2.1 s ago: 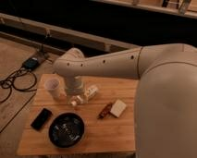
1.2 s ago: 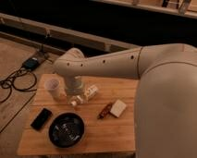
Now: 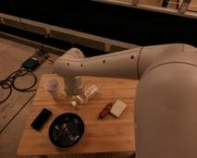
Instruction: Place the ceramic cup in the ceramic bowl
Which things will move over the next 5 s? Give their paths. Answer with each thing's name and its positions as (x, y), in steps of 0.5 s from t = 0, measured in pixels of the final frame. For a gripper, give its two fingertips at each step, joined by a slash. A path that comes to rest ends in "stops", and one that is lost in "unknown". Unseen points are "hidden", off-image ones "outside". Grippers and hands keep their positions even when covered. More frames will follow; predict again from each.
white cup: (53, 88) (53, 88) (53, 88) (53, 88) (53, 88) (53, 87) (53, 87) (53, 85) (58, 85) (54, 85) (55, 85)
robot's right gripper: (69, 104)/(88, 101) (69, 103)/(88, 101) (64, 98)/(81, 90) (58, 93)/(71, 82) (50, 91)/(61, 79) (42, 98)/(54, 85) (43, 102)/(52, 89) (43, 99)/(51, 86) (41, 98)/(49, 84) (42, 95)/(51, 81) (46, 92)/(54, 79)

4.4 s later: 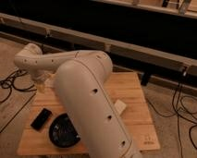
white cup: (54, 85) (55, 85) (56, 86) (57, 87) (63, 90) (68, 93) (69, 98) (67, 107) (67, 115) (67, 120) (68, 122)
robot's right gripper: (42, 96)/(50, 82) (45, 92)/(54, 79) (48, 95)/(57, 82) (52, 94)/(57, 87) (56, 89)/(57, 88) (64, 92)/(65, 92) (61, 99)/(62, 98) (59, 109)/(60, 108) (58, 118)/(60, 117) (59, 125)/(60, 124) (55, 130)/(65, 122)

